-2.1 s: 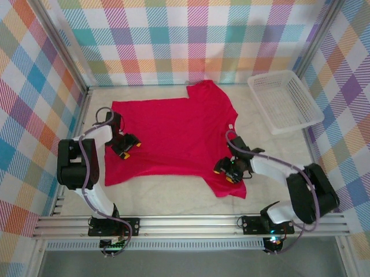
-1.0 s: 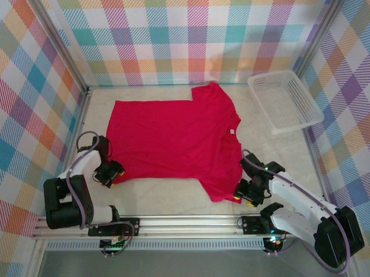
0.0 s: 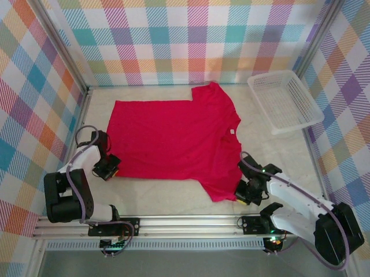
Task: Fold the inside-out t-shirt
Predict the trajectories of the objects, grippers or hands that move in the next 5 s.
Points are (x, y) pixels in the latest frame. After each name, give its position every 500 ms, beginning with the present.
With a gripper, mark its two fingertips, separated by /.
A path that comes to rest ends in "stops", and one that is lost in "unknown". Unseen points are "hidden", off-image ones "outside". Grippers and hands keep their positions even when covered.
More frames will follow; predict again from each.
red t-shirt: (179, 140) (179, 130) (179, 120) (178, 131) (178, 142) (177, 151) (177, 150) (176, 152) (177, 156) (180, 162) (180, 162)
robot's left gripper: (114, 174)/(114, 174) (107, 146)/(107, 146) (106, 122)/(106, 122) (77, 54)/(77, 54) (56, 25)/(56, 25) (132, 91)/(132, 90) (121, 114)/(131, 106) (136, 146)/(146, 137) (134, 164)/(142, 154) (131, 141)/(139, 133) (129, 139)/(136, 130)
robot's right gripper: (240, 200)/(240, 201) (237, 156)/(237, 156) (238, 118)/(238, 118) (266, 64)/(266, 64) (319, 32)/(319, 32) (226, 70)/(226, 70) (213, 92)/(226, 93) (201, 145)/(211, 148) (222, 155)/(230, 159) (221, 130)/(230, 135) (203, 122)/(209, 128)

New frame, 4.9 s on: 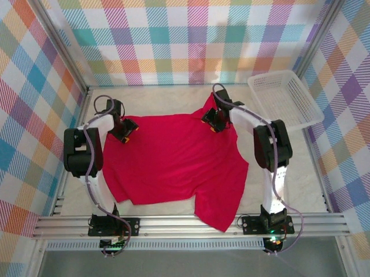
red t-shirt: (180, 162) (180, 162) (180, 162) (180, 162) (180, 162) (180, 162) (182, 157) (183, 154) stops
robot's left gripper: (128, 139)/(136, 130) (131, 140)/(138, 132) (132, 141)/(138, 132) (132, 142)/(139, 133) (132, 143)/(139, 134) (128, 139)/(136, 131) (131, 129)/(138, 120) (132, 125)/(140, 118) (132, 132)/(141, 124) (135, 143)/(143, 134) (130, 135)/(139, 126)
robot's right gripper: (204, 121)/(211, 127) (202, 108)/(208, 115) (205, 116)/(213, 124) (208, 113)/(208, 113) (192, 84)/(196, 89) (197, 98)/(208, 107) (210, 99)/(220, 109) (220, 99)/(231, 109) (204, 95)/(213, 106) (207, 89)/(214, 99) (206, 90)/(216, 101)

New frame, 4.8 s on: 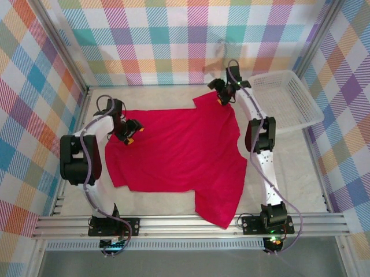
red t-shirt: (182, 154) (182, 154) (185, 150) (189, 138) stops
robot's left gripper: (133, 140)/(142, 131) (129, 140)/(138, 131) (133, 127)/(141, 119) (136, 119)/(146, 112) (121, 154)/(128, 146) (127, 169)/(131, 163) (129, 170)/(129, 170) (114, 167)/(114, 167) (117, 168)/(117, 168) (119, 167)/(120, 166) (119, 165)/(119, 165)
robot's right gripper: (209, 88)/(217, 99) (203, 122)/(215, 132) (210, 123)/(222, 132) (212, 108)/(225, 118) (218, 124)/(232, 133) (218, 150)/(232, 159) (207, 142)/(220, 150) (216, 145)/(229, 154) (229, 158)/(241, 165) (241, 196)/(249, 200) (238, 193)/(247, 198)

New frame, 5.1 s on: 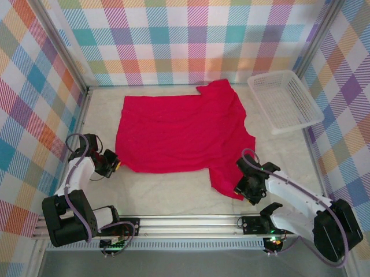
red t-shirt: (190, 136) (190, 136) (190, 136) (191, 140) (192, 143) (190, 143) (189, 140) (188, 137) stops
robot's left gripper: (119, 165)/(119, 165) (118, 162)/(118, 162) (118, 162)/(118, 162) (118, 163)/(118, 163) (112, 159)/(112, 159) (112, 159)/(112, 159) (114, 154)/(114, 154) (117, 146)/(117, 145) (113, 141)/(121, 133) (134, 155)/(140, 147) (123, 160)/(128, 151)
robot's right gripper: (238, 193)/(247, 200) (248, 196)/(248, 197) (241, 191)/(248, 198) (247, 197)/(247, 197) (264, 188)/(264, 188) (252, 167)/(252, 167) (239, 130)/(239, 130) (234, 117)/(234, 117) (221, 104)/(232, 109) (219, 150)/(227, 155) (227, 156)/(235, 161)

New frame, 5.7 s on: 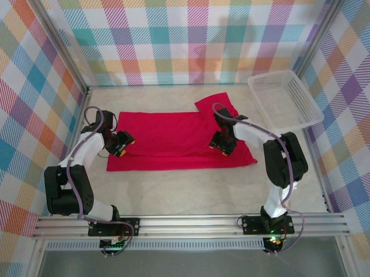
red t-shirt: (186, 138) (186, 138) (186, 138) (186, 138) (186, 138) (186, 138) (186, 138) (186, 138) (185, 140) (186, 145) (187, 149)
robot's left gripper: (124, 151)/(132, 143) (124, 148)/(131, 140) (127, 149)/(134, 142) (128, 150)/(135, 143) (129, 152)/(136, 144) (129, 152)/(136, 145) (129, 152)/(136, 144) (132, 146)/(138, 138) (129, 148)/(134, 141) (118, 156)/(125, 148) (114, 167)/(119, 161)
robot's right gripper: (213, 147)/(222, 152) (217, 146)/(218, 146) (199, 123)/(207, 126) (207, 134)/(222, 140) (204, 128)/(217, 136) (198, 117)/(211, 125) (196, 111)/(211, 119) (204, 131)/(221, 140) (206, 140)/(223, 148) (210, 148)/(227, 157) (209, 142)/(226, 151)

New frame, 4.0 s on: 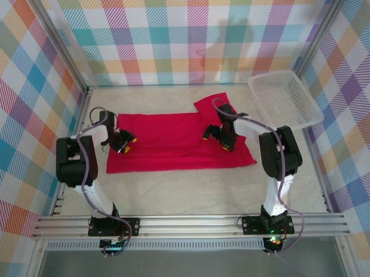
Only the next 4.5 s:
red t-shirt: (185, 140) (186, 145) (187, 149) (187, 152) (187, 152) (187, 152) (187, 152) (188, 151) (185, 163) (185, 163)
robot's left gripper: (129, 149)/(134, 142) (118, 155)/(125, 147) (114, 167)/(119, 161) (117, 167)/(118, 167) (117, 160)/(117, 160) (113, 157)/(117, 153) (134, 158)/(140, 152) (136, 157)/(142, 152) (130, 169)/(137, 164) (131, 128)/(139, 122)
robot's right gripper: (207, 140)/(223, 148) (210, 147)/(227, 157) (209, 142)/(226, 151) (208, 139)/(225, 149) (208, 139)/(225, 149) (208, 140)/(226, 149) (204, 140)/(221, 150) (202, 147)/(219, 156) (206, 162)/(224, 171) (213, 119)/(231, 125)

